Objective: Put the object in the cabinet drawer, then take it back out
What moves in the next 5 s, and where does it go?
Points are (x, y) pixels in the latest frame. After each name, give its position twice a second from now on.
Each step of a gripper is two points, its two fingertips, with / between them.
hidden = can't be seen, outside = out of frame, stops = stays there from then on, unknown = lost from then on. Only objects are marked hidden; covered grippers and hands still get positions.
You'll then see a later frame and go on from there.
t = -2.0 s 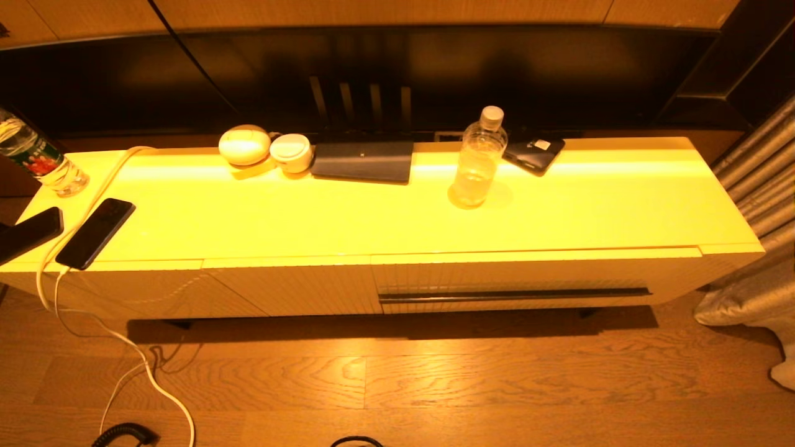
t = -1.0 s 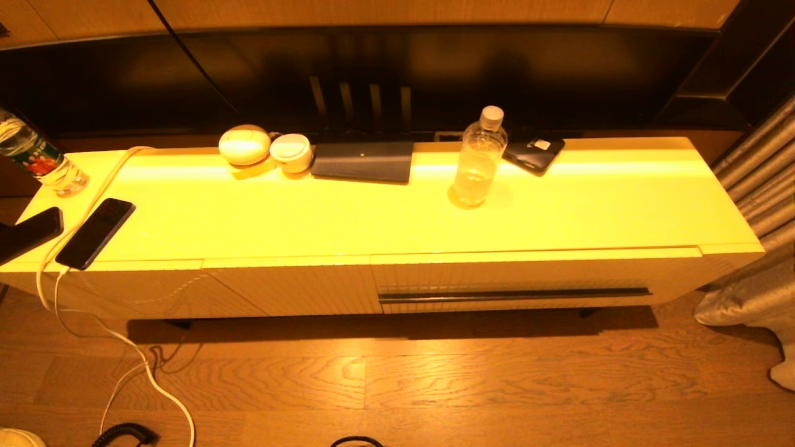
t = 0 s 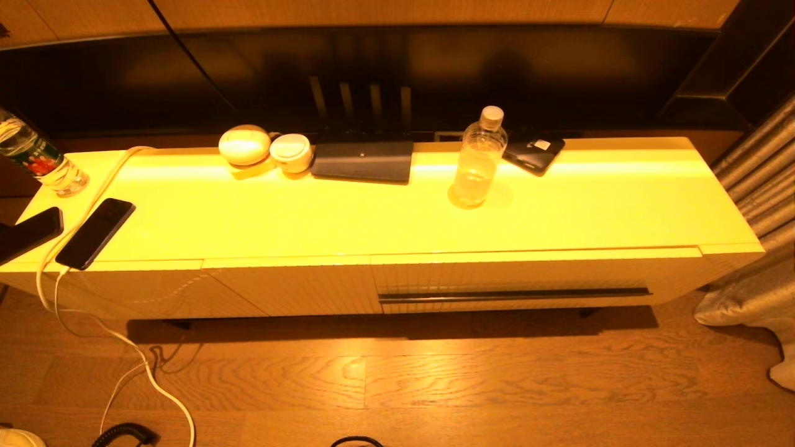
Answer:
robot's right gripper: outside outside outside (793, 312)/(794, 310) (670, 334)/(671, 333) (660, 382)/(660, 380) (619, 388)/(619, 387) (576, 372)/(576, 371) (569, 376)/(564, 346) (571, 372)/(558, 325) (561, 361)/(550, 310)

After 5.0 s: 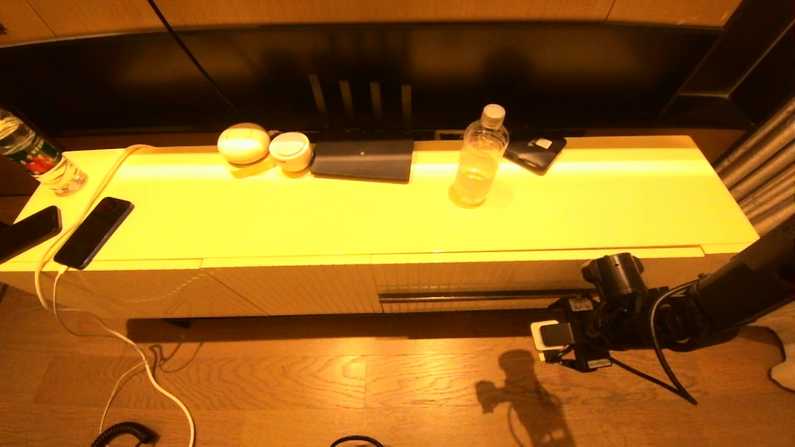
white cabinet drawer with dark handle: (529, 273) (529, 273) (529, 273) (529, 273) (531, 278) (535, 290) (538, 298) stops
robot's right gripper: (561, 361)/(550, 310) (549, 347)/(541, 297) (545, 337)/(538, 289) (544, 339)/(537, 291) (549, 359)/(540, 308) (563, 396)/(549, 340) (589, 443)/(567, 377) (606, 423)/(587, 357) (703, 434)/(697, 416) (669, 385)/(669, 383) (588, 320)/(589, 320)

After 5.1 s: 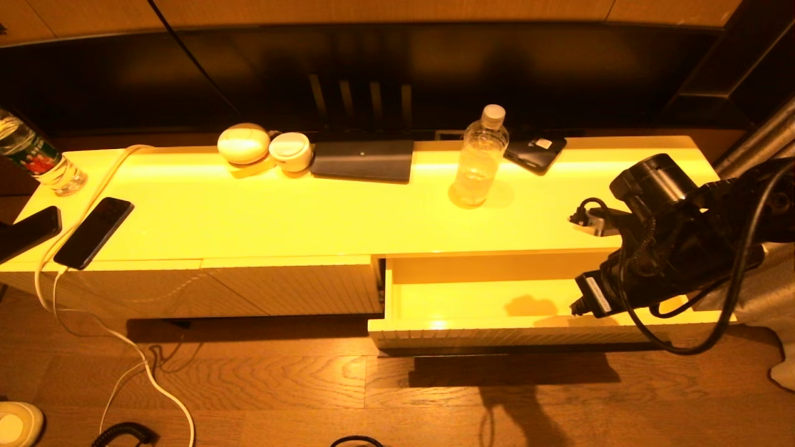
white cabinet drawer with dark handle: (539, 300) (539, 300) (539, 300) (539, 300) (542, 308) (548, 325) (550, 332) stops
robot's right gripper: (574, 311)/(575, 310) (554, 301)/(556, 301) (549, 297)/(550, 297) (555, 316)/(556, 316) (562, 340)/(563, 340) (576, 381)/(577, 381) (583, 395)/(585, 394) (586, 327)/(587, 327) (618, 255)/(619, 255) (548, 237)/(549, 236) (513, 220)/(540, 215)

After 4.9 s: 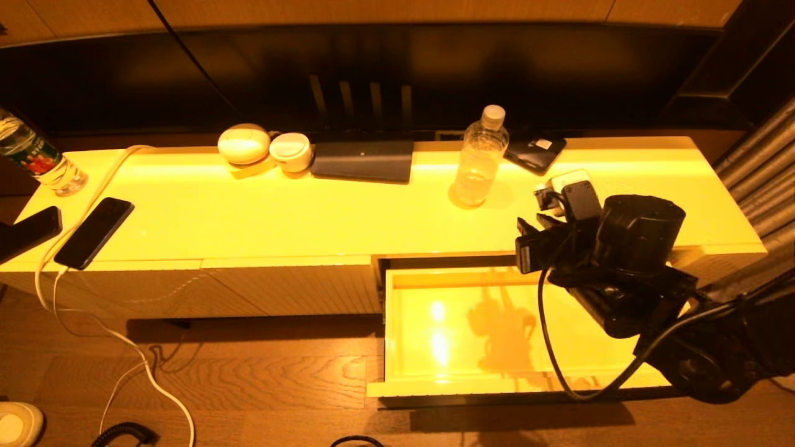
clear plastic bottle with white cap: (479, 158) (479, 158) (479, 158) (479, 158) (479, 158) (480, 157) (482, 153) (483, 151) (484, 150) (488, 150) (493, 149)
robot's right gripper: (520, 222)/(536, 218) (496, 213)/(540, 207) (486, 197)/(544, 193) (469, 188)/(531, 184) (459, 176)/(521, 175) (464, 161)/(525, 161) (460, 144)/(521, 144) (453, 138)/(515, 136) (460, 127)/(522, 125) (463, 126)/(523, 124) (469, 128)/(513, 125)

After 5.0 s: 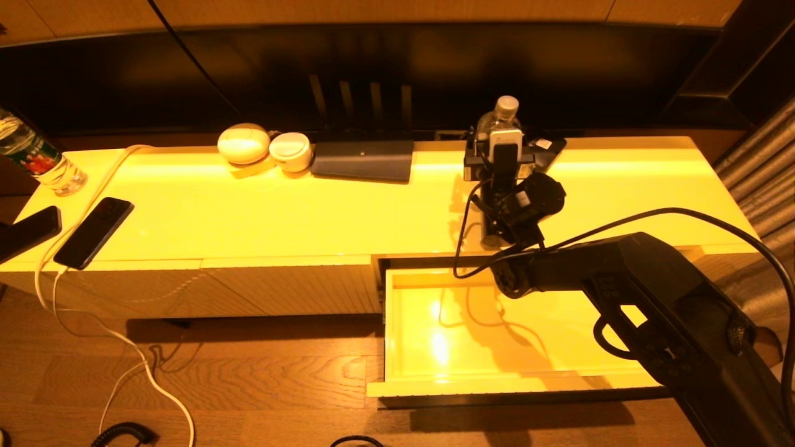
clear plastic bottle with white cap: (493, 149) (494, 149) (502, 150) (525, 209) (560, 293) (574, 320) (576, 315) (573, 322) (563, 318) (553, 313) (549, 303)
robot's right gripper: (469, 128)/(513, 125) (476, 127)/(507, 125) (486, 129)/(517, 126) (499, 198)/(529, 183) (535, 308)/(554, 279) (548, 336)/(557, 302) (552, 327)/(554, 296) (553, 332)/(550, 303) (550, 338)/(545, 298) (548, 332)/(544, 282) (558, 300)/(567, 242)

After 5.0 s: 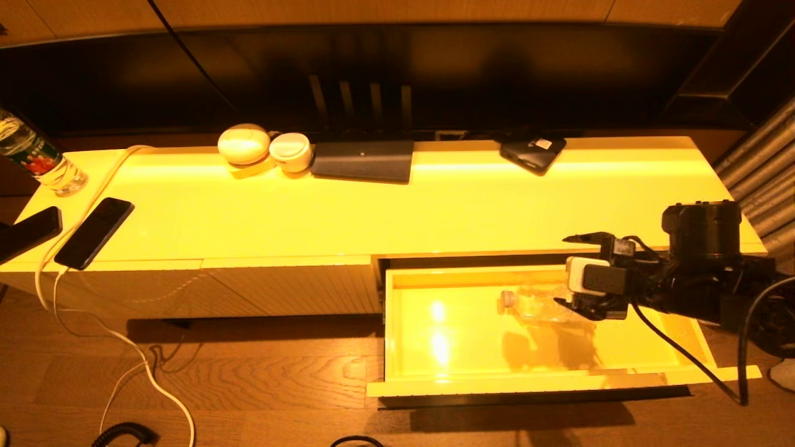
clear plastic bottle with white cap: (549, 303) (555, 325) (560, 347) (563, 351) (565, 351) (565, 350) (556, 328) (548, 307) hidden hidden hidden
white cabinet drawer with dark handle: (550, 333) (550, 333) (550, 333) (550, 333) (550, 333) (550, 332) (546, 318) (541, 303) (536, 291) (531, 278) (529, 273)
robot's right gripper: (558, 300)/(567, 242) (611, 307)/(622, 282) (670, 444)/(670, 442) outside (640, 440)/(640, 438) (623, 407)/(624, 406) (604, 380)/(604, 379) (586, 344)/(587, 343) (571, 306)/(572, 305) (561, 277)/(562, 276) (555, 269)/(555, 268)

